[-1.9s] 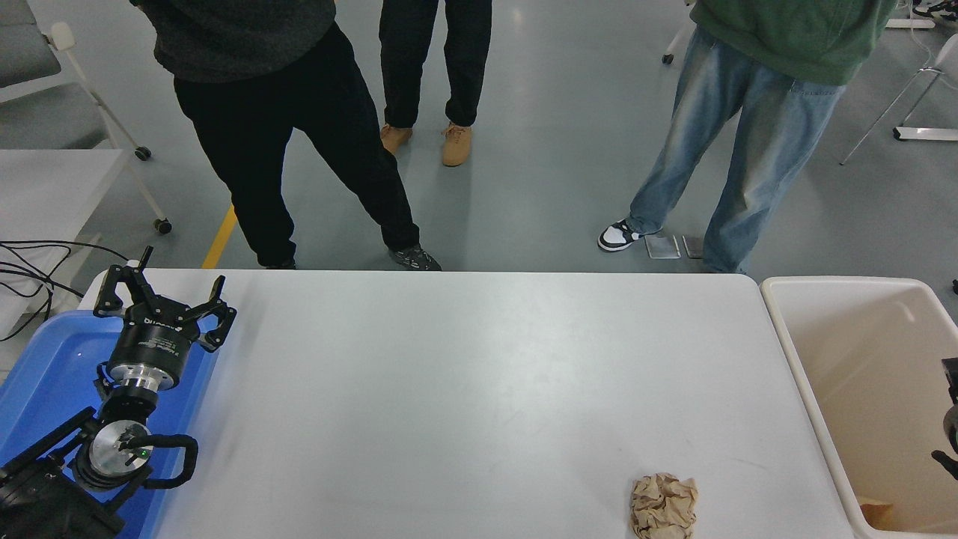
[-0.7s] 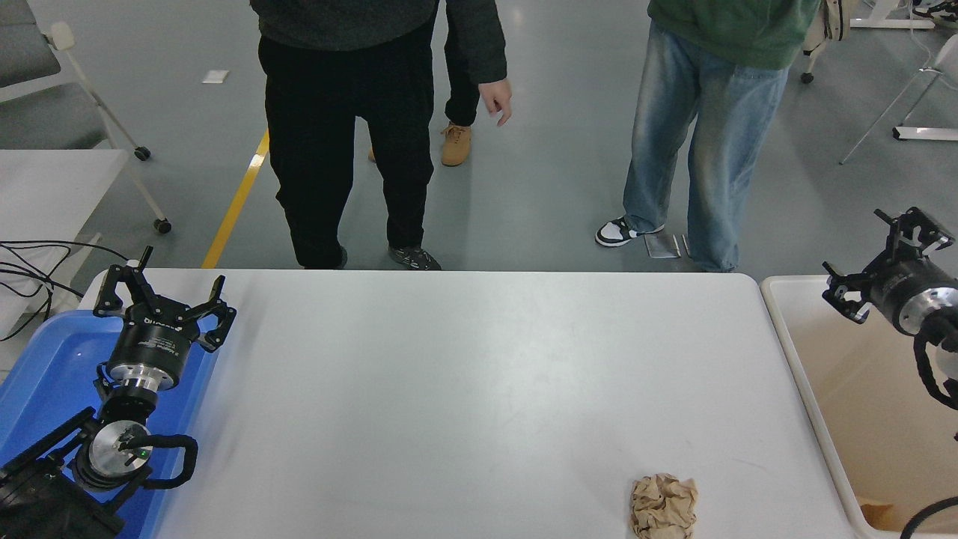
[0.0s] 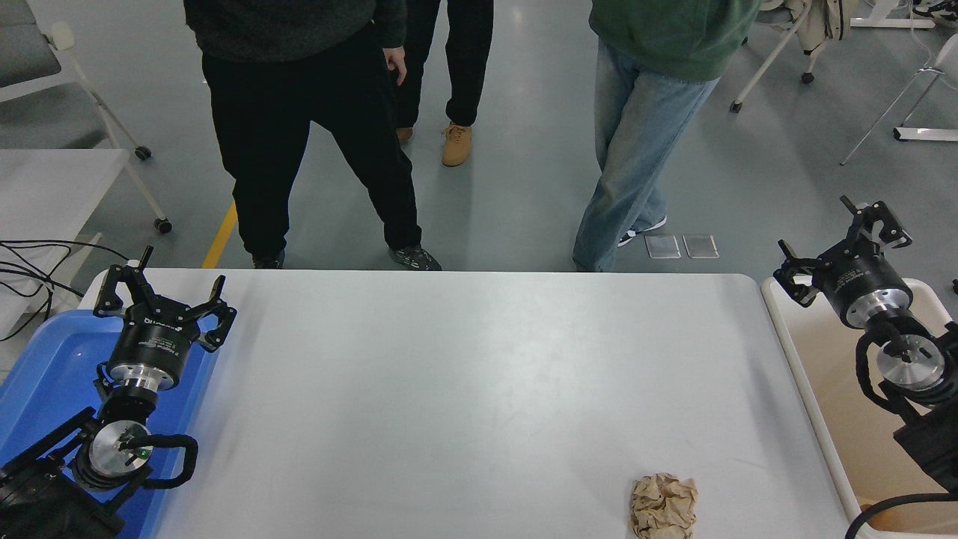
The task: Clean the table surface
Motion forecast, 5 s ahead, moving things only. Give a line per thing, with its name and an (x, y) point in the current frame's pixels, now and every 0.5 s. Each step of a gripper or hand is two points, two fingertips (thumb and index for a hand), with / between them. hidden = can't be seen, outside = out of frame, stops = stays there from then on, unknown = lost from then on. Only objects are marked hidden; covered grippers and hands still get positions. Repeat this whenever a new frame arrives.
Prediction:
bystander's hand: (391, 69)/(398, 84) (290, 73)/(299, 90) (268, 24)/(273, 33) (291, 32)/(300, 39) (240, 48)/(250, 55) outside outside (157, 25)/(165, 30) stops
robot's right gripper: (847, 198)/(788, 238) (880, 219)/(824, 263) (871, 226)/(828, 283) (816, 251)/(798, 315) (749, 297)/(763, 352) (699, 390)/(738, 417) (671, 445)/(716, 444) (632, 482)/(676, 464) (640, 489)/(683, 462) (628, 506)/(670, 477) (630, 521)/(672, 489)

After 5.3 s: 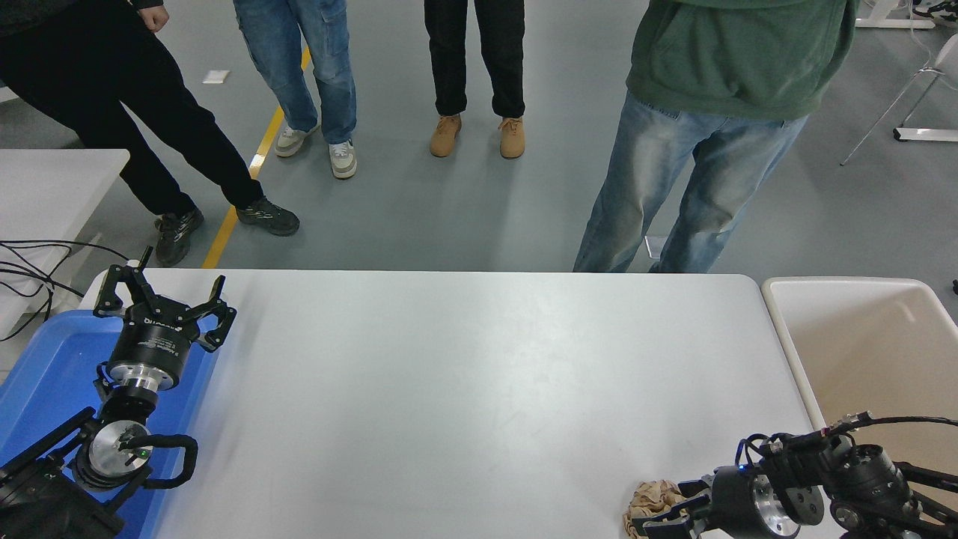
crumpled brown paper ball: (657, 512) (653, 518) (649, 523) (644, 522) (644, 515) (664, 506) (703, 461) (744, 366) (802, 282) (867, 217) (922, 207)
robot's right gripper: (631, 529)/(671, 496) outside/(666, 504) outside/(662, 522) outside/(641, 521) (628, 532)/(628, 532) (649, 519)/(649, 519) (685, 474)/(685, 474) (716, 359)/(716, 359) (786, 279)/(786, 279) (858, 195)/(858, 195) (929, 187)/(929, 187)

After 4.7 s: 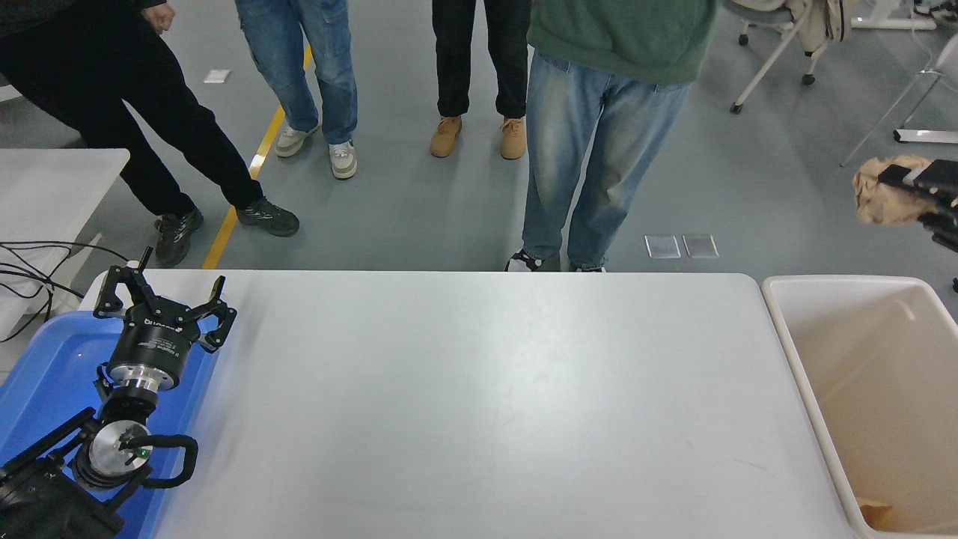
crumpled brown paper ball: (894, 190) (942, 219) (951, 290) (926, 345) (903, 379) (907, 389) (885, 384) hidden hidden hidden hidden
bystander's hand: (156, 28)/(163, 33) (157, 31)/(166, 35) (157, 30)/(165, 36) (157, 30)/(166, 36) (156, 32)/(165, 38) (156, 33)/(166, 39) (157, 34)/(166, 40) (160, 35)/(169, 41) (177, 33)/(184, 41) (248, 45)/(254, 56) (278, 57)/(289, 66)
robot's right gripper: (885, 181)/(885, 181) (948, 214)/(948, 214) outside (927, 341)/(927, 341) (901, 386)/(901, 386) (910, 388)/(910, 393) (908, 344)/(909, 400) (913, 333)/(912, 389) outside/(931, 321) outside/(900, 250) (866, 208)/(805, 246)

